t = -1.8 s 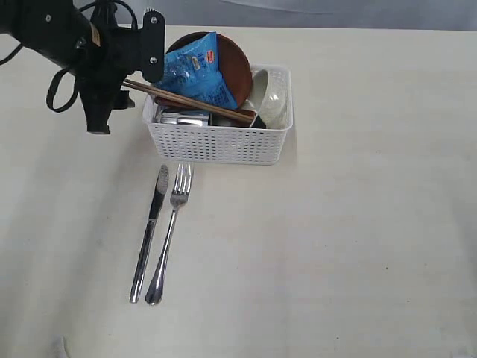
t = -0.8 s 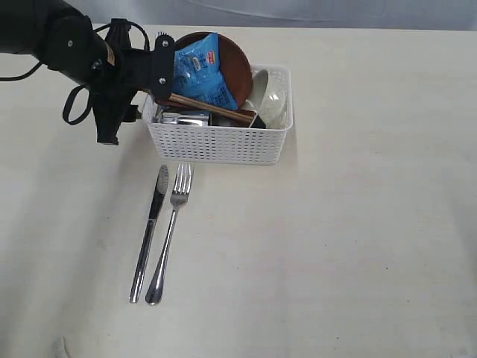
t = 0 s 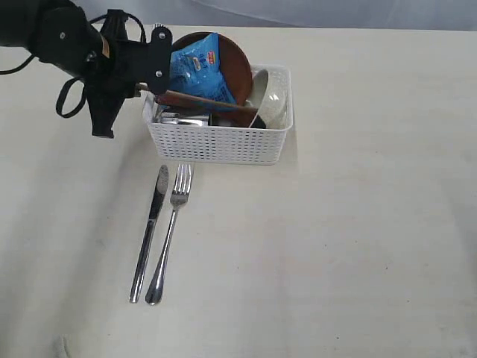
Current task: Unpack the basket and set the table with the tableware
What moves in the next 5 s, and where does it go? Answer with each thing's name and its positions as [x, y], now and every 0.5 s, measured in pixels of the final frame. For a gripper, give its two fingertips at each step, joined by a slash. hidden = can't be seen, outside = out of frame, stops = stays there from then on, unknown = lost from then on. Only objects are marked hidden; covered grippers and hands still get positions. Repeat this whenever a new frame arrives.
pair of wooden chopsticks: [192, 98] [173, 55] [242, 32] [320, 117] [366, 195] [385, 241] [428, 251] stops
robot's left gripper: [128, 131]/[128, 133] [91, 93]/[91, 94] [211, 117]/[213, 118] [403, 225]/[405, 225] [390, 309]/[392, 309] [407, 326]/[420, 322] [393, 318]/[421, 311] [402, 204]/[403, 204] [250, 87]/[250, 87] [136, 85]/[159, 100] [186, 107]/[186, 137]

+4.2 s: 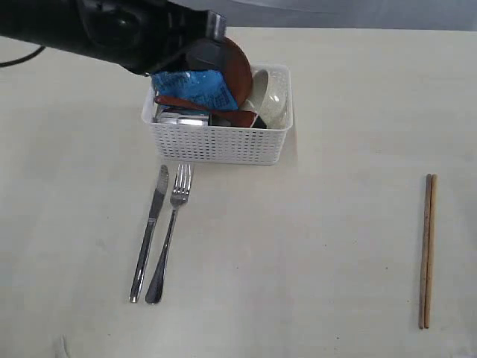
blue snack bag: [192, 75] [192, 75] [192, 75] [192, 75] [192, 75] [194, 74] [199, 74] [203, 75] stops
robot's left gripper: [194, 88]/[212, 84] [142, 114]/[151, 140] [188, 119]/[183, 150] [184, 108]/[176, 141] [167, 115]/[164, 138] [170, 126]/[162, 159] [171, 142]/[168, 156] [168, 137]/[168, 138] [169, 103]/[164, 140] [160, 126]/[158, 141] [153, 125]/[153, 125]

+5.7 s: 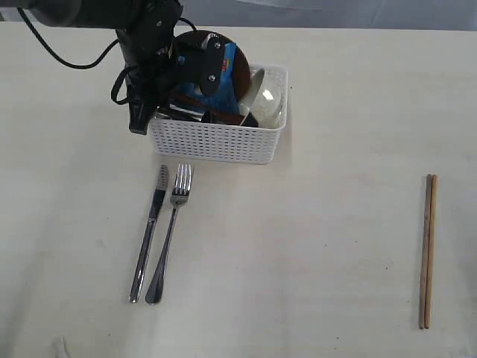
robot's left gripper: [153, 126]/[149, 148] [149, 121]/[149, 121] outside [19, 20]/[19, 20] outside outside outside outside outside outside outside

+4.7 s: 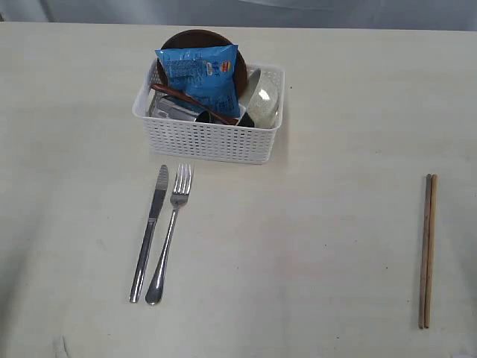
dark wooden spoon: [197, 105] [197, 105] [197, 105] [197, 105] [197, 105] [212, 107] [249, 110] [286, 113] [302, 115] stops
white plastic basket: [209, 113] [209, 113] [209, 113] [209, 113] [209, 113] [225, 114] [265, 115] [305, 117] [323, 118] stops
blue snack bag: [200, 80] [200, 80] [200, 80] [200, 80] [200, 80] [215, 81] [250, 83] [285, 85] [302, 87] stops
round brown plate: [202, 70] [202, 70] [202, 70] [202, 70] [202, 70] [215, 71] [249, 73] [282, 75] [298, 77] stops
pale ceramic bowl: [258, 99] [258, 99] [258, 99] [258, 99] [258, 99] [272, 99] [307, 100] [343, 100] [358, 103] [361, 105] [362, 106]
shiny metal cup: [182, 113] [182, 113] [182, 113] [182, 113] [182, 113] [196, 115] [232, 119] [267, 122] [284, 124] stops
robot's right gripper: outside outside outside [298, 117]/[330, 124] [234, 116]/[261, 119] [233, 135]/[259, 136] [258, 134]/[261, 134] [309, 127]/[313, 127] [339, 123]/[345, 122] [349, 83]/[376, 75] [230, 132]/[246, 116]

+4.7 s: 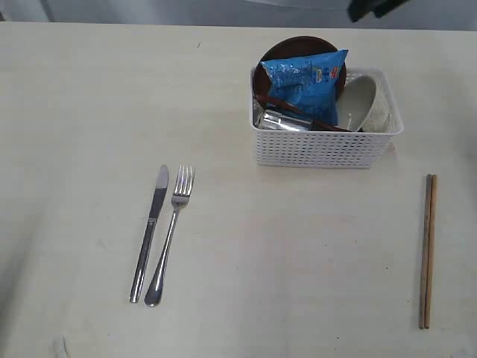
dark wooden spoon: [303, 115] [303, 115] [303, 115] [302, 114] [310, 116] [310, 116] [310, 116] [312, 116] [313, 119] [332, 92] [363, 44]
white plastic basket: [324, 119] [324, 119] [323, 119] [320, 119] [320, 119] [320, 119] [320, 119] [320, 119] [320, 124] stops
blue snack bag: [304, 87] [304, 87] [304, 87] [304, 87] [307, 88] [310, 89] [310, 89] [310, 87] [312, 95] [314, 100] [313, 99]
pale ceramic bowl: [362, 106] [362, 106] [362, 106] [360, 106] [360, 106] [360, 106] [360, 106] [360, 106] [363, 113] [365, 118] [365, 118]
shiny metal cup: [285, 125] [285, 125] [285, 125] [286, 125] [288, 126] [288, 126] [288, 126] [292, 127] [291, 131] stops
robot's right gripper: [305, 59]/[329, 52] [226, 158]/[238, 135] [221, 173]/[232, 149] [219, 163]/[225, 147] [232, 136]/[232, 136] [231, 143]/[231, 143] [217, 163]/[227, 134] [220, 174]/[228, 148] [226, 157]/[228, 149] [223, 119]/[225, 111] [243, 33]/[248, 23]

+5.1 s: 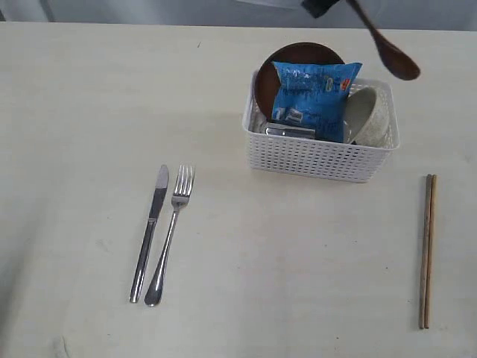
dark wooden spoon: [374, 36] hidden hidden [466, 222] [455, 224] stops
white plastic basket: [320, 128] [320, 128] [320, 128] [320, 128] [320, 128] [320, 128] [319, 128] [318, 128] [309, 125] [316, 124] [324, 122]
blue snack bag: [313, 99] [313, 99] [313, 99] [313, 99] [313, 99] [313, 99] [311, 99] [309, 98] [297, 75] [301, 75] [305, 75]
round brown plate: [301, 85] [301, 85] [301, 85] [301, 85] [301, 85] [301, 85] [300, 84] [298, 84] [284, 72] [291, 73] [298, 74]
pale ceramic bowl: [365, 118] [365, 118] [365, 118] [365, 118] [365, 118] [365, 118] [362, 119] [359, 121] [335, 99] [355, 84] [374, 69]
shiny metal cup: [288, 134] [288, 134] [288, 134] [288, 134] [288, 134] [288, 134] [286, 134] [284, 134] [271, 132] [277, 131] [284, 129]
robot's right gripper: [275, 18]/[281, 8] [458, 85]/[468, 82] [455, 203]/[464, 201] [438, 204]/[447, 203] [407, 162]/[435, 161] [329, 116]/[364, 108] [320, 148]/[354, 138] [329, 159]/[347, 152] [328, 126]/[332, 125] [350, 103]/[353, 101] [352, 60]/[355, 56]

